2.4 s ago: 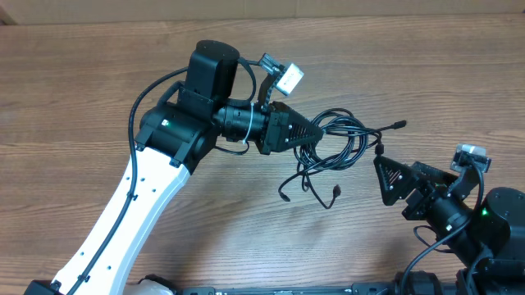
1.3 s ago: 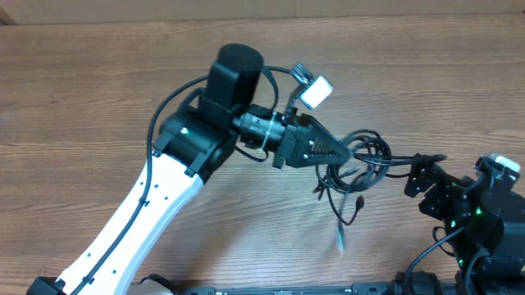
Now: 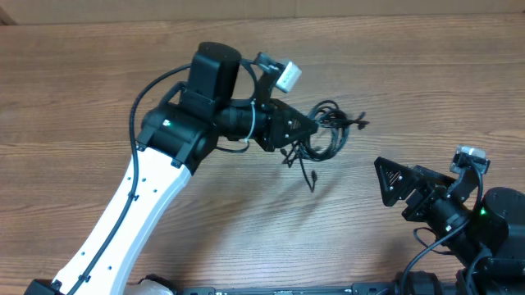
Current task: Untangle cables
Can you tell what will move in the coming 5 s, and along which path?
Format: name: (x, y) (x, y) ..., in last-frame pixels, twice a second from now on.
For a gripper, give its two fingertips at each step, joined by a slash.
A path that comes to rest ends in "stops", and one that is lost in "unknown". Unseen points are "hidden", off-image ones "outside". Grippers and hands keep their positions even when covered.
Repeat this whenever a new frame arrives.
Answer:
tangled black cables: (324, 135) (356, 157) (382, 173) (382, 166) (382, 162) (374, 174) (369, 182) (369, 181) (366, 179) (359, 165) (354, 152)
robot's left gripper: (318, 128)/(318, 128) (359, 149)/(360, 149) (375, 169)/(375, 169) (332, 140)/(353, 166) (329, 148)/(348, 169) (324, 136)/(328, 163) (341, 139)/(349, 172) (354, 146)/(362, 178) (361, 163)/(364, 182) (355, 165)/(355, 165) (321, 142)/(321, 142)
robot's right gripper: (378, 161)/(411, 168) (365, 168)/(388, 172) (374, 171)/(375, 171) (381, 166)/(382, 166) (376, 157)/(377, 157) (364, 171)/(364, 171) (361, 176)/(361, 175) (361, 176)/(361, 175) (362, 173)/(362, 173) (361, 161)/(361, 161) (363, 158)/(363, 158)

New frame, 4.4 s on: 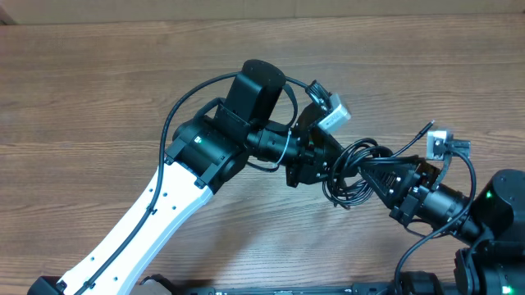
tangled black cables: (361, 170) (355, 152) (349, 151) (329, 149) (327, 149) (332, 161) (354, 181) (362, 196) (337, 208) (327, 180) (321, 168)
robot's left gripper: (355, 166)/(357, 172) (328, 141)/(328, 141) (302, 147)/(302, 147) (266, 125)/(266, 125) (301, 111)/(302, 111) (335, 142)/(335, 142) (353, 163)/(353, 163) (367, 203)/(367, 203) (352, 185)/(352, 185) (345, 140)/(345, 140) (340, 121)/(340, 121)
robot's right gripper: (360, 163)/(360, 163) (363, 158)/(363, 158) (360, 159)/(360, 159) (360, 163)/(360, 163) (353, 168)/(376, 161) (355, 170)/(384, 166) (358, 168)/(388, 165) (408, 142)/(448, 163) (399, 148)/(436, 170) (350, 183)/(381, 185) (341, 185)/(365, 181)

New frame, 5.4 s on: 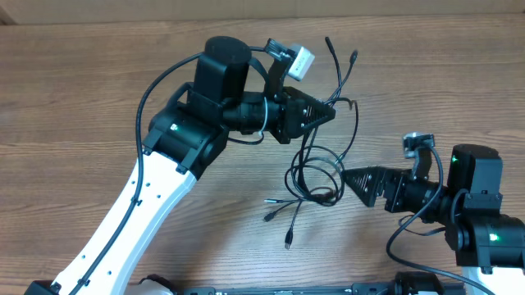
tangled black cables: (319, 160) (317, 153) (328, 149) (338, 144) (338, 138) (335, 141) (330, 154) (334, 161) (352, 159) stops
robot's left gripper: (332, 113)/(333, 113) (332, 109)/(332, 109) (353, 114)/(353, 114) (353, 114)/(353, 114) (355, 99)/(355, 99) (355, 95)/(355, 95) (348, 91)/(356, 109) (316, 108)/(342, 122) (327, 139)/(342, 179) (330, 155)/(333, 199) (336, 164)/(332, 197)
robot's right gripper: (345, 174)/(372, 175) (341, 175)/(363, 174) (338, 166)/(361, 167) (334, 168)/(348, 163) (334, 176)/(342, 172) (336, 176)/(337, 175) (337, 175)/(337, 175) (342, 168)/(342, 168) (370, 151)/(370, 151) stops

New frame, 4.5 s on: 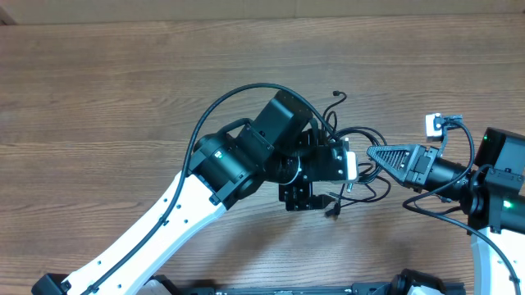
tangled black cables: (352, 159) (352, 160) (351, 160) (350, 161) (352, 162) (349, 164) (349, 160) (349, 156) (343, 151) (312, 147) (327, 154)
robot's left gripper: (330, 155)/(333, 199) (336, 164)/(332, 197) (340, 169)/(335, 199) (340, 170)/(335, 200) (342, 177)/(338, 197) (340, 188)/(340, 188) (349, 177)/(349, 177) (346, 146)/(346, 147) (322, 111)/(323, 111) (311, 100)/(311, 100) (361, 119)/(362, 119)
robot's right gripper: (369, 152)/(369, 152) (367, 154)/(367, 154) (367, 155)/(367, 155) (367, 156)/(367, 156) (367, 158)/(367, 158) (367, 158)/(367, 158) (367, 157)/(367, 158) (367, 156)/(367, 156) (367, 156)/(367, 157) (367, 162)/(370, 164) (366, 158)/(383, 169)

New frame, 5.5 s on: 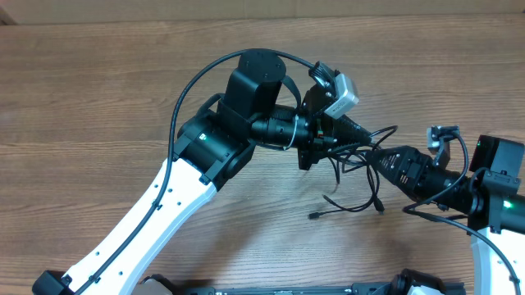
tangled black cables: (354, 164) (351, 157) (358, 170) (360, 171) (360, 170) (360, 169) (362, 170) (363, 171) (364, 172) stops
robot's left gripper: (370, 140)/(370, 140) (367, 131)/(367, 131) (386, 156)/(386, 156) (377, 160)/(377, 161) (307, 167)/(307, 167) (251, 140)/(277, 157) (321, 138)/(346, 171) (338, 167)/(361, 193) (351, 187)/(351, 188) (351, 194)/(358, 201) (347, 199)/(357, 209)
robot's right gripper: (367, 157)/(383, 169) (381, 143)/(391, 171) (359, 147)/(363, 160) (361, 150)/(361, 150) (378, 138)/(378, 138) (376, 144)/(376, 144) (375, 148)/(375, 148) (375, 148)/(375, 148) (375, 149)/(375, 149) (375, 149)/(375, 149) (375, 144)/(375, 144)

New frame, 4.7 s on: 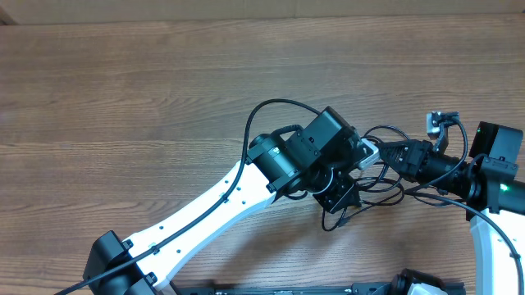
tangled black cables: (367, 172) (368, 172) (367, 171) (360, 167) (359, 166) (359, 168) (358, 170) (360, 172) (360, 172) (354, 170) (345, 156)
robot's left gripper: (350, 195)/(358, 202) (353, 203)/(354, 204) (343, 178)/(343, 178) (287, 135)/(288, 135) (233, 147)/(283, 142) (299, 155)/(324, 201) (326, 163)/(336, 208) (342, 190)/(342, 190) (363, 173)/(363, 173) (340, 135)/(340, 135) (280, 105)/(280, 105)
robot's right gripper: (375, 149)/(375, 149) (374, 144)/(374, 144) (377, 153)/(377, 153) (378, 152)/(378, 152) (378, 138)/(378, 138) (370, 139)/(370, 139) (369, 142)/(369, 142) (369, 143)/(369, 143) (372, 144)/(372, 144) (375, 146)/(375, 146) (377, 147)/(377, 147)

